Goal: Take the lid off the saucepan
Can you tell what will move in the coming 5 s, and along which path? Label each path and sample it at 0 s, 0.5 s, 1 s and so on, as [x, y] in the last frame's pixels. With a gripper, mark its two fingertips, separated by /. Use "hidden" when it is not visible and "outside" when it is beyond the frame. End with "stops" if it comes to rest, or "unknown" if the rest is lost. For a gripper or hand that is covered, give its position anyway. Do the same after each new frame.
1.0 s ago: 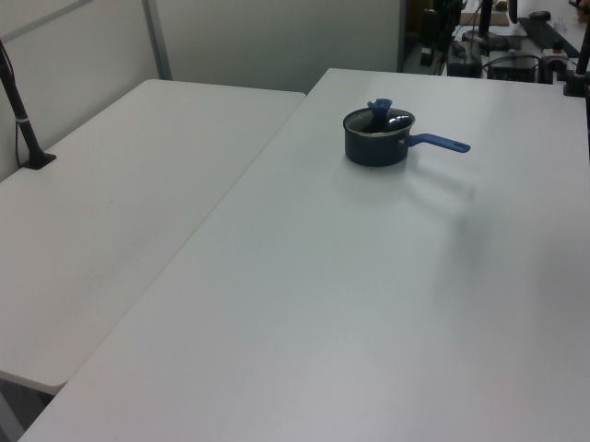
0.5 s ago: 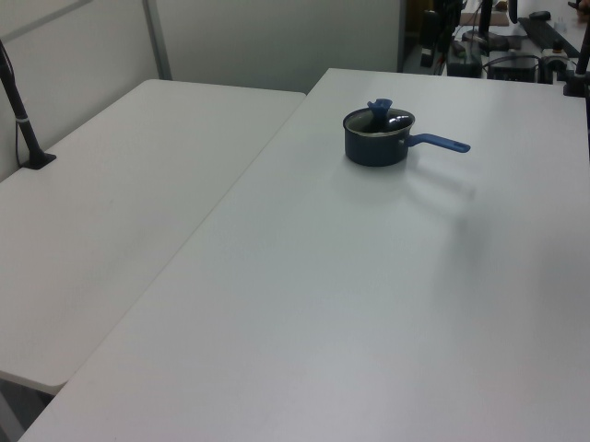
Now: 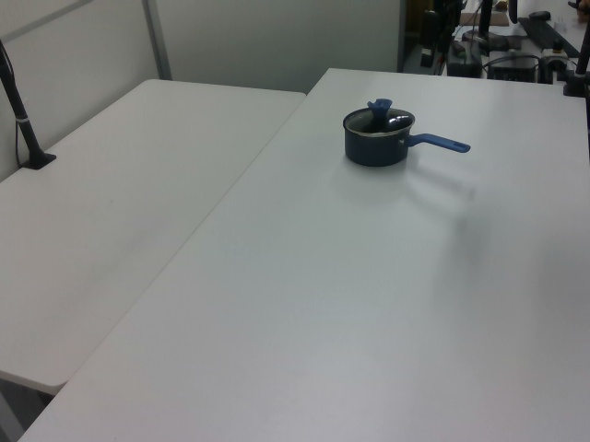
glass lid with blue knob: [379, 119] [379, 119] [379, 119] [379, 119] [379, 119] [379, 118] [378, 108] [401, 94] [437, 124] [448, 168] [438, 196]
gripper: [442, 54]/[426, 67] [446, 51]/[430, 67] [432, 48]/[408, 60] [398, 89]/[368, 94] [392, 101]/[362, 107] [387, 106]/[367, 113] [385, 99]/[365, 105] [399, 72]/[379, 80] [436, 109]/[422, 123] [440, 149]/[435, 166] [427, 182]/[423, 200]

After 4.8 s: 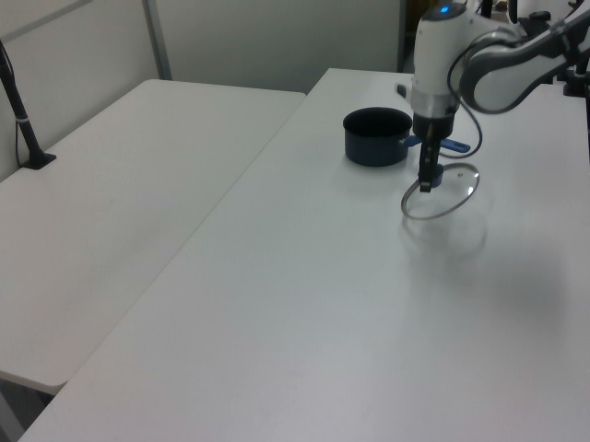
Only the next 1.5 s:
glass lid with blue knob: [440, 190] [433, 210] [431, 218] [431, 218]
gripper: [430, 173]/[426, 191] [427, 180]/[421, 204] [426, 156]/[417, 180] [427, 80]/[402, 95]

